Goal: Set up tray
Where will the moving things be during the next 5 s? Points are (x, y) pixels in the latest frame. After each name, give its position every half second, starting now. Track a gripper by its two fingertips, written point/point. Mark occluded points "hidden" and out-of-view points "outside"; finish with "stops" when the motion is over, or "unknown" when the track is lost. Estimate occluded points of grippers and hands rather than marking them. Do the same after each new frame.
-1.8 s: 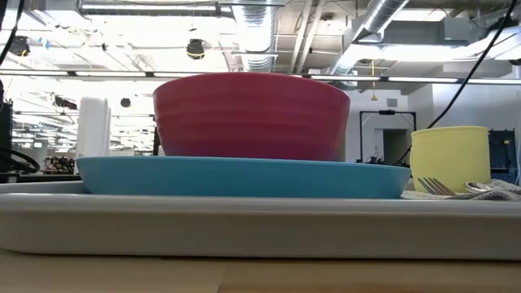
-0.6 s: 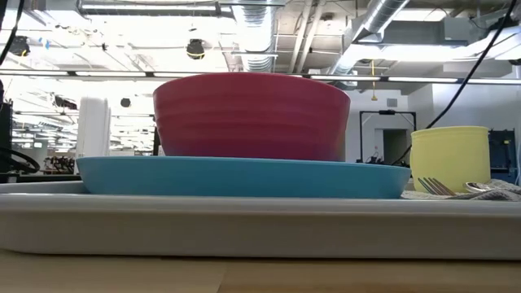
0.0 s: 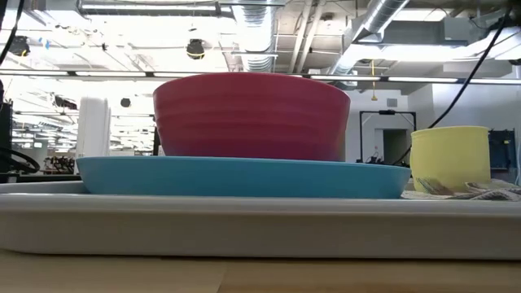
grey cloth napkin: (480, 195) (480, 195) (480, 195) (480, 195) (480, 195) (480, 195) (480, 195) (480, 195) (460, 188) (448, 186) (449, 187)
table knife: hidden hidden hidden hidden hidden hidden (497, 188) (484, 193) (469, 175) (482, 166) (491, 170)
robot's right gripper: outside (480, 150)/(480, 150) outside outside outside outside outside outside outside outside outside

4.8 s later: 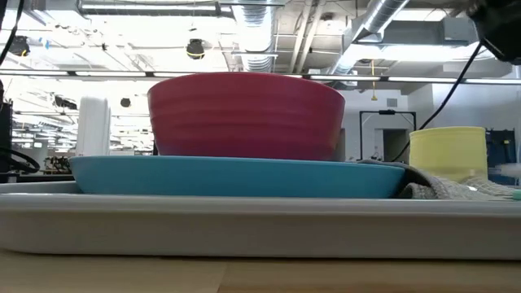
grey tray: (273, 221) (273, 221) (273, 221) (273, 221) (273, 221) (273, 221) (273, 221) (273, 221) (279, 223) (286, 225) (293, 226)
blue plate: (236, 177) (236, 177) (236, 177) (236, 177) (236, 177) (236, 177) (236, 177) (236, 177) (249, 178) (262, 179) (275, 180)
pink bowl: (246, 124) (246, 124) (246, 124) (246, 124) (246, 124) (246, 124) (246, 124) (246, 124) (257, 123) (269, 123) (280, 122)
yellow mug: (449, 161) (449, 161) (449, 161) (449, 161) (449, 161) (449, 161) (449, 161) (449, 161) (453, 162) (458, 162) (462, 163)
grey cloth napkin: (449, 187) (449, 187) (449, 187) (449, 188) (449, 188) (449, 189) (449, 189) (449, 190) (461, 191) (473, 192) (485, 192)
table knife: (501, 170) (476, 170) (452, 170) (466, 180) (481, 190) (493, 198) hidden hidden hidden hidden hidden
robot's right gripper: outside (457, 144)/(462, 147) (445, 175)/(454, 182) (461, 185)/(472, 193) (433, 187)/(459, 201) (421, 168)/(468, 194) (430, 158)/(473, 183) (450, 203)/(497, 222) (472, 200)/outside (459, 158)/(502, 179) (465, 80)/(492, 88)

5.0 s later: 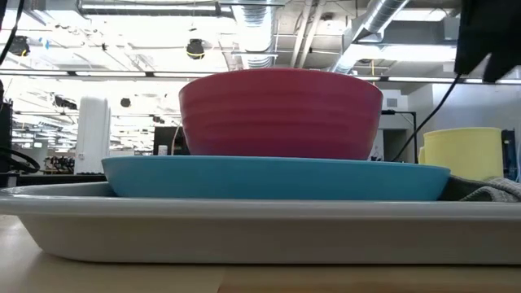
robot's left gripper: outside outside outside outside outside outside outside (117, 12)/(106, 4) (118, 45)/(106, 38) (117, 62)/(105, 54) (118, 62)/(106, 55)
robot's right gripper: (465, 80)/(492, 88) (451, 35)/(444, 42) outside outside outside outside/(442, 12) (447, 0)/(429, 17) (440, 20)/(418, 37) (426, 57)/(408, 72) stops

